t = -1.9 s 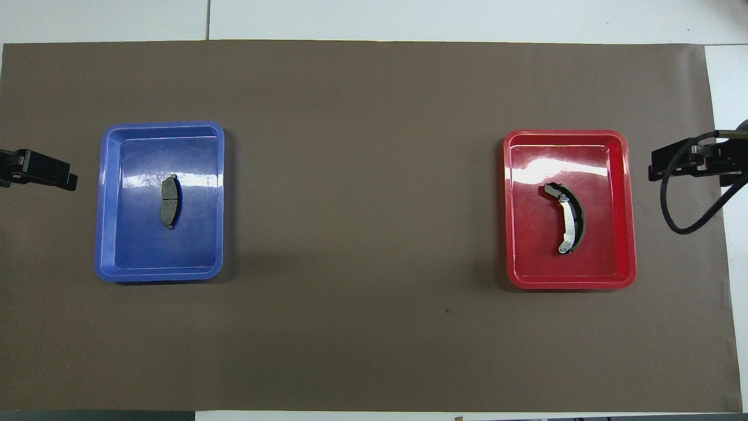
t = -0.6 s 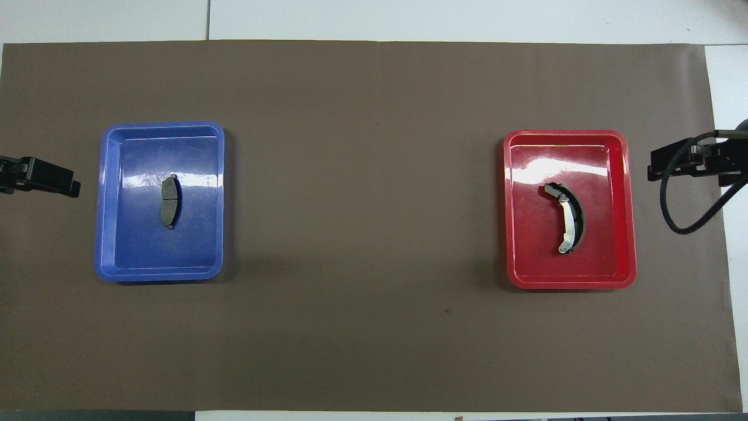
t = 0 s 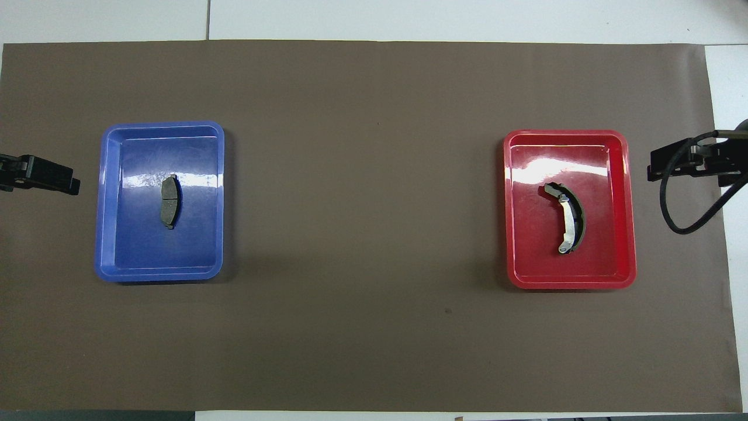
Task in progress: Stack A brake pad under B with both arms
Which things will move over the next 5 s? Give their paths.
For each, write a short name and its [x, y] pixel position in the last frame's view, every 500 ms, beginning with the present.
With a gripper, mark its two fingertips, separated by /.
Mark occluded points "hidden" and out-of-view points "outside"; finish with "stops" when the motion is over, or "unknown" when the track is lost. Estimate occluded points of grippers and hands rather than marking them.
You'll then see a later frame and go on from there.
small dark grey brake pad: [169, 201] [169, 201] [169, 201] [169, 201] [169, 201] [169, 201] [169, 201] [169, 201] [169, 201] [165, 195] [190, 185]
robot's left gripper: [67, 185]/[4, 182] [67, 184]/[4, 182] [66, 183]/[4, 180] [66, 182]/[4, 179] [68, 178]/[6, 176] [120, 176]/[67, 173] [163, 184]/[118, 182] [175, 200]/[134, 198] [180, 201]/[142, 200] [172, 200]/[156, 199] [168, 171]/[150, 169]
robot's right gripper: [722, 178]/[655, 173] [722, 178]/[655, 173] [722, 178]/[655, 173] [722, 178]/[655, 173] [721, 179]/[654, 174] [721, 179]/[654, 174] [721, 179]/[654, 174] [687, 182]/[627, 179] [624, 198]/[579, 202] [610, 203]/[570, 211] [586, 204]/[549, 213]

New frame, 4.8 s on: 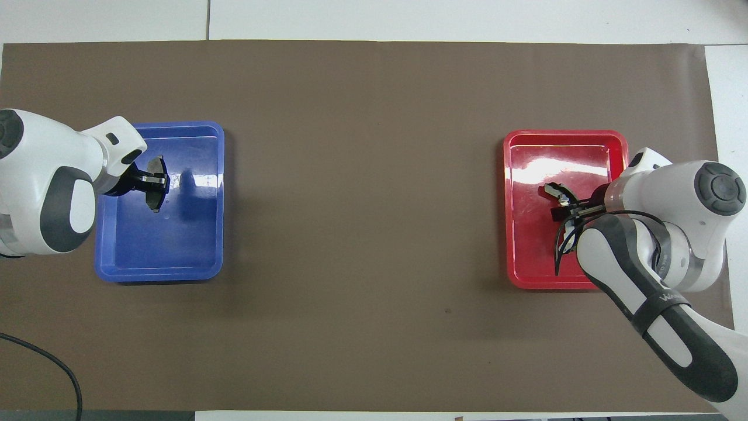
small dark grey brake pad: [155, 184] [245, 188] [312, 208] [331, 215] [330, 215] [330, 215] [330, 215] [330, 215] hidden hidden hidden
curved silver and black brake shoe: [567, 218] [566, 218] [565, 219] [573, 207] [554, 194] [474, 189] hidden hidden hidden hidden hidden
robot's left gripper: [160, 185]/[143, 184] [244, 179]/[226, 177] [315, 204]/[298, 203] [336, 215]/[319, 213] [336, 209]/[294, 206] [212, 173]/[164, 166] [95, 172]/[38, 164] [58, 182]/outside [45, 189]/outside stops
robot's right gripper: [595, 203]/[556, 212] [581, 207]/[550, 215] [575, 209]/[558, 213] [585, 196]/[567, 201] [568, 184]/[549, 188] [490, 186]/[470, 185] [401, 195]/[383, 190] [368, 202]/[350, 198] [354, 203]/[336, 200] stops

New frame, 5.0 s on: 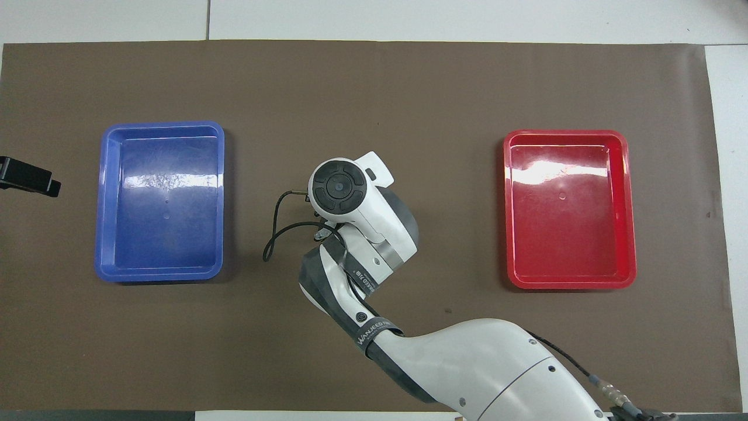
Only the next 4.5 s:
robot's right gripper: [352, 203]/[334, 200] [351, 204]/[332, 202] [367, 205]/[325, 199] [453, 165]/[406, 153] [594, 153]/[541, 143] [722, 171]/[659, 161] [732, 185]/[665, 177] [730, 191]/[662, 183] stops

